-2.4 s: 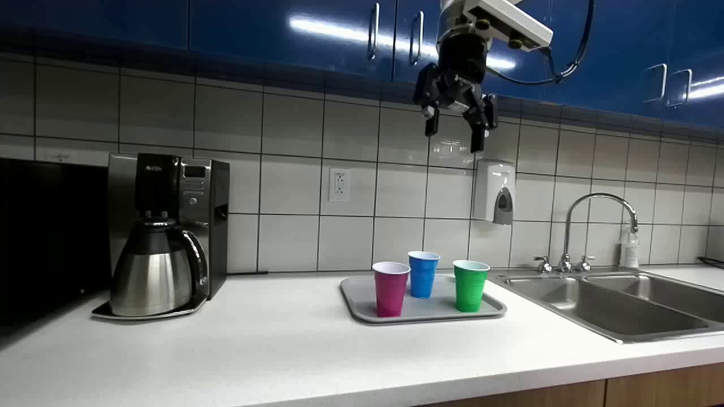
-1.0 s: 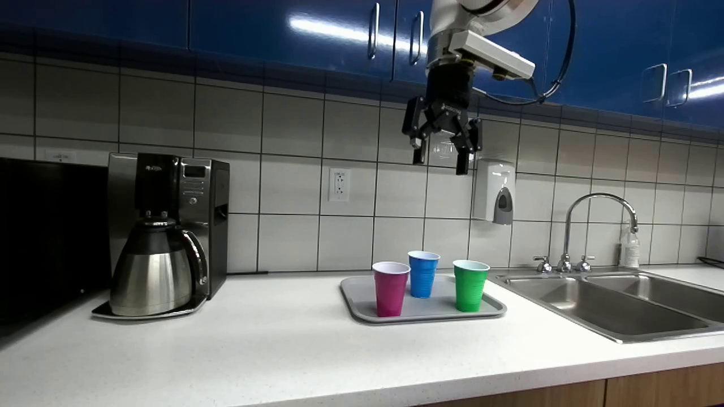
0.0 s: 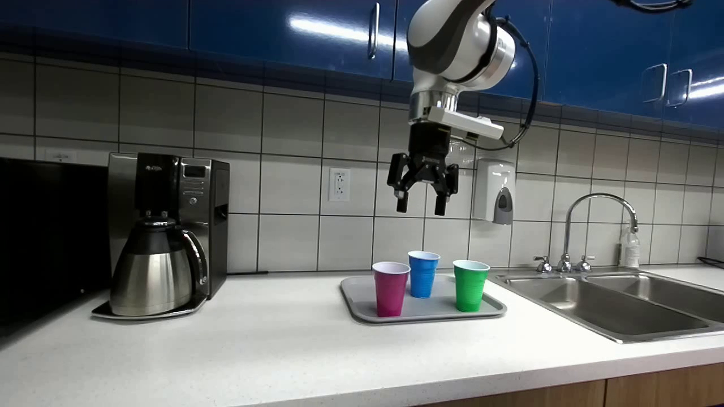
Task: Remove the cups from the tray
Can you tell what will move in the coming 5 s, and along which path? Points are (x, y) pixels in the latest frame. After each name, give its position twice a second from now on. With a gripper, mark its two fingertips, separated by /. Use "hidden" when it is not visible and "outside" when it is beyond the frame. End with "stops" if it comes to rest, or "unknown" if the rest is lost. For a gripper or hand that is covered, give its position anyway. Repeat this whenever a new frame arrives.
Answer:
magenta plastic cup: (390, 288) (390, 288) (390, 288) (390, 288) (390, 288) (390, 288) (390, 288) (391, 289) (391, 289) (390, 283) (381, 272)
gripper: (437, 215)/(404, 213) (428, 232)/(397, 232) (417, 243)/(387, 246) (407, 256)/(377, 260) (397, 264)/(367, 268) (390, 271)/(360, 276) (390, 277)/(360, 283) (383, 283)/(369, 286) (379, 281)/(378, 281) (378, 275)/(377, 275) (370, 260)/(369, 260)

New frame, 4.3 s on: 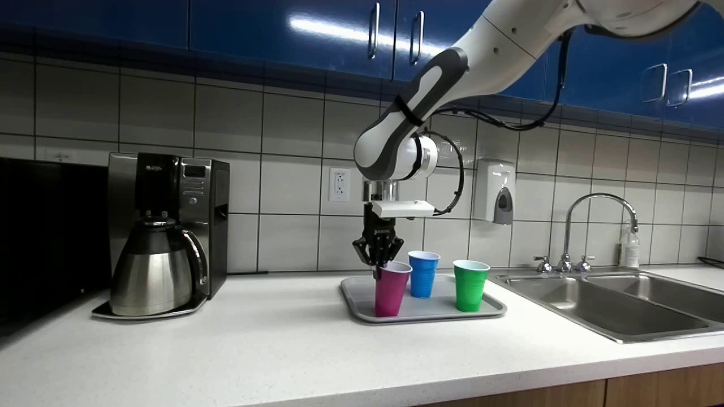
magenta plastic cup: (391, 288) (386, 273) (370, 271) (353, 270) (344, 278) (341, 285) (340, 289) (338, 300) (337, 307) stops
gripper: (379, 279)/(377, 279) (374, 264)/(373, 264) (359, 258)/(357, 258) (339, 259)/(338, 259) (330, 266)/(329, 267) (327, 275)/(325, 275) (325, 278)/(323, 279) (329, 281)/(320, 284) (339, 276)/(310, 283) (343, 273)/(308, 282) (343, 264)/(308, 272)

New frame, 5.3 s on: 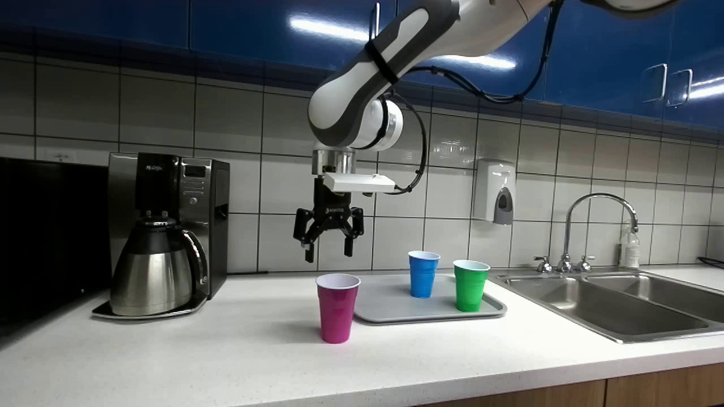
gripper: (346, 255)/(312, 261) (352, 250)/(318, 255) (377, 245)/(345, 249) (398, 244)/(367, 249) (412, 243)/(381, 247) (416, 243)/(385, 246) (416, 244)/(384, 248) (419, 244)/(388, 249) (425, 248)/(395, 253) (427, 252)/(398, 256) (426, 256)/(398, 260)

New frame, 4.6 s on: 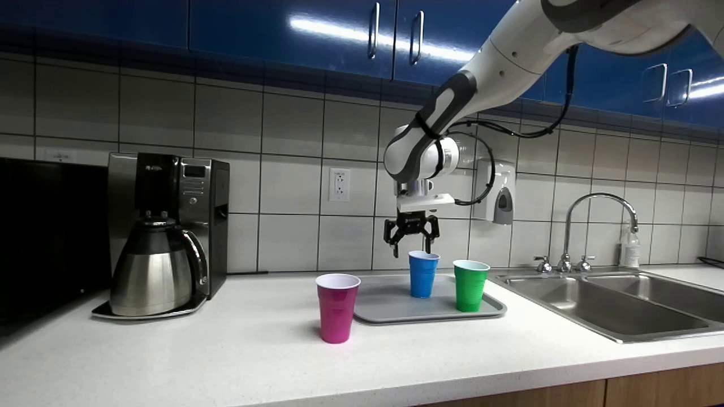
blue plastic cup: (423, 274) (423, 274) (423, 274) (423, 275) (424, 272) (421, 267) (411, 257) (405, 252) (405, 250) (408, 257) (413, 262)
gripper: (427, 252)/(398, 257) (426, 257)/(398, 262) (426, 261)/(400, 266) (418, 266)/(408, 268) (413, 266)/(413, 267) (410, 261)/(409, 262) (399, 251)/(399, 251) (393, 246)/(393, 246) (393, 243)/(392, 243) (395, 250)/(394, 250) (399, 256)/(399, 256)

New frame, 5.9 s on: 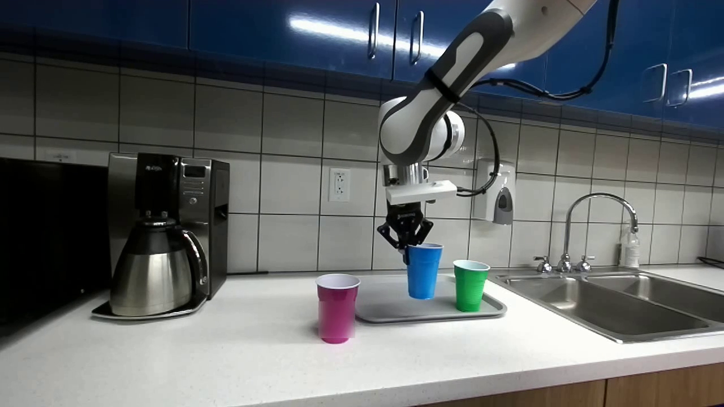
blue plastic cup: (423, 270) (429, 279) (433, 287) (434, 298) (435, 307) stops
gripper: (408, 263)/(407, 263) (413, 271)/(413, 271) (417, 279)/(416, 279) (419, 291)/(418, 291) (418, 300)/(416, 301) (428, 295)/(405, 301) (432, 282)/(396, 290) (431, 268)/(396, 275) (434, 256)/(399, 262) (440, 251)/(406, 256) (445, 253)/(412, 257)

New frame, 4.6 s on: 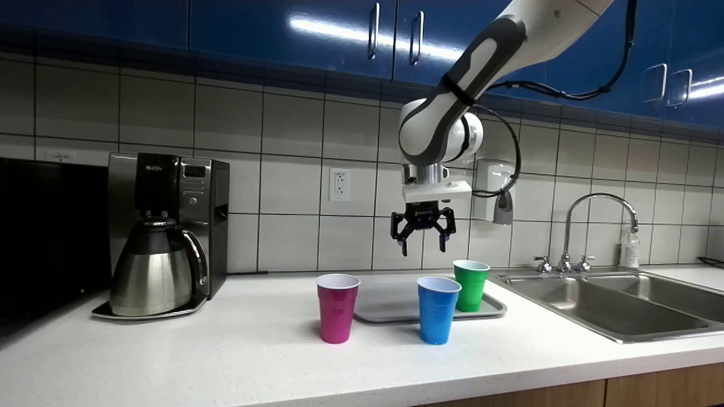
green plastic cup: (469, 285) (469, 285) (469, 285) (469, 285) (469, 285) (469, 286) (467, 284) (464, 283) (462, 279) (459, 274) (454, 270)
gripper: (441, 250)/(407, 255) (446, 254)/(413, 258) (450, 257)/(418, 262) (455, 259)/(424, 264) (458, 264)/(427, 269) (461, 270)/(431, 275) (456, 275)/(441, 277) (450, 274)/(448, 275) (450, 272)/(448, 272) (445, 264)/(444, 265) (437, 260)/(436, 260)

